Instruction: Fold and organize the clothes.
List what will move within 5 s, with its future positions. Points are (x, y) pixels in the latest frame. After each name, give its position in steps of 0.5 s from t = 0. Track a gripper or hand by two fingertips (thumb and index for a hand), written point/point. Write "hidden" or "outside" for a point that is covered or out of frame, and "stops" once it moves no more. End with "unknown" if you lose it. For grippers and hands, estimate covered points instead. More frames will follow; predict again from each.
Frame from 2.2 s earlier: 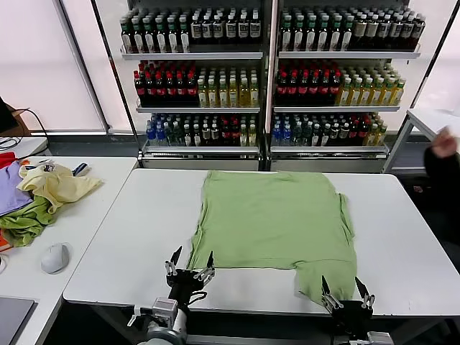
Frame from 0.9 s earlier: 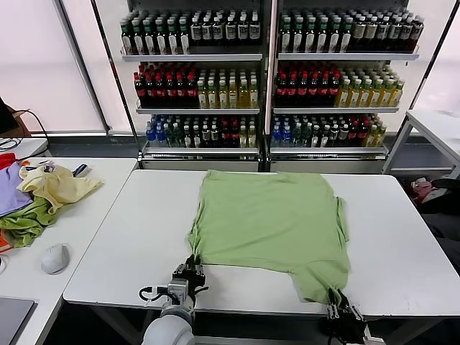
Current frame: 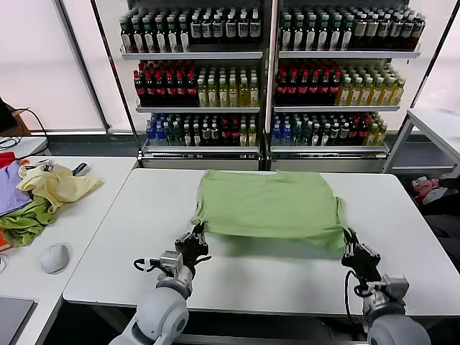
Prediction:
light green polo shirt: (271, 208) (270, 206) (269, 206) (269, 206) (268, 206) (268, 208) (270, 221) (269, 235) (268, 239) stops
robot's left gripper: (204, 220)/(206, 220) (207, 210)/(209, 211) (194, 206)/(207, 209) (187, 216)/(212, 220) (192, 218)/(205, 220) (198, 223)/(200, 223) (200, 239)/(202, 239) (191, 265)/(200, 266) (167, 246)/(194, 250) (174, 212)/(201, 214) (181, 195)/(205, 196)
robot's right gripper: (341, 206)/(338, 206) (327, 193)/(325, 193) (335, 197)/(316, 199) (361, 215)/(331, 214) (345, 221)/(327, 220) (332, 224)/(329, 224) (341, 240)/(338, 240) (351, 244)/(336, 246) (358, 213)/(327, 215) (330, 183)/(304, 184) (317, 169)/(294, 168)

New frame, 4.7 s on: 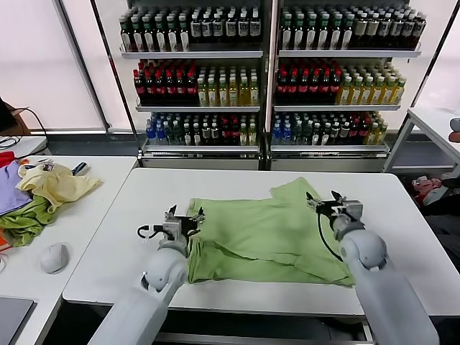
light green polo shirt: (268, 239) (266, 239) (264, 239) (263, 239) (264, 238) (264, 241) (264, 250) (263, 252) (261, 252) (247, 250) (209, 244)
human hand: (459, 122)/(449, 137) (459, 130)/(444, 146) (458, 131)/(443, 156) (459, 131)/(451, 149) outside outside outside outside outside (457, 124)/(428, 149) outside
robot's left gripper: (177, 202)/(203, 204) (181, 195)/(205, 196) (189, 201)/(205, 202) (195, 207)/(197, 207) (194, 201)/(196, 201) (193, 208)/(195, 208) (191, 230)/(195, 231) (180, 234)/(200, 237) (182, 245)/(199, 246) (178, 243)/(180, 243) (120, 219)/(122, 219)
robot's right gripper: (322, 174)/(298, 175) (314, 170)/(291, 170) (300, 180)/(286, 180) (293, 181)/(291, 180) (301, 169)/(300, 169) (319, 186)/(317, 185) (327, 215)/(320, 215) (336, 225)/(313, 225) (339, 228)/(310, 229) (339, 225)/(310, 226) (337, 222)/(308, 222)

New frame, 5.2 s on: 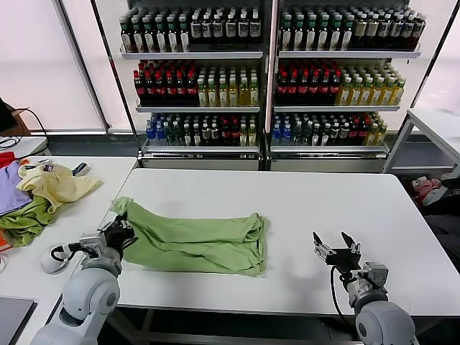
light green polo shirt: (192, 241) (221, 241) (227, 243) (229, 244) (225, 244) (220, 244) (185, 233) (142, 219) (180, 223) (218, 227) (226, 228)
robot's left gripper: (131, 209)/(133, 209) (208, 208)/(210, 207) (253, 218)/(265, 218) (207, 216)/(233, 216) (182, 233)/(204, 235) (187, 237)/(193, 237) (167, 226)/(169, 225) (126, 188)/(128, 187) (189, 200)/(191, 200) (250, 209)/(259, 210) (248, 204)/(272, 206)
robot's right gripper: (337, 223)/(308, 223) (339, 222)/(311, 223) (340, 221)/(311, 221) (337, 221)/(309, 221) (338, 221)/(309, 222) (339, 221)/(310, 221) (340, 217)/(311, 218) (337, 217)/(308, 218) (337, 216)/(308, 217) (339, 213)/(309, 213) (319, 210)/(292, 209)

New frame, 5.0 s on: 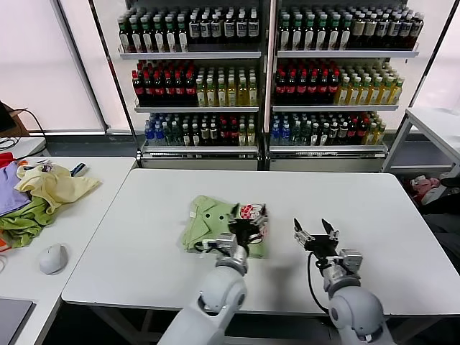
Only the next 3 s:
light green polo shirt: (226, 228) (226, 228) (230, 226) (257, 217) (294, 210) (299, 211) (299, 211)
robot's left gripper: (243, 203)/(268, 205) (172, 202)/(201, 203) (150, 207)/(181, 207) (149, 210)/(180, 211) (157, 215)/(187, 217) (168, 218)/(199, 221) (178, 218)/(209, 223)
robot's right gripper: (316, 210)/(289, 209) (274, 207)/(250, 207) (257, 212)/(242, 212) (278, 199)/(275, 199) (326, 184)/(316, 186) (354, 192)/(326, 195) (370, 218)/(337, 220)

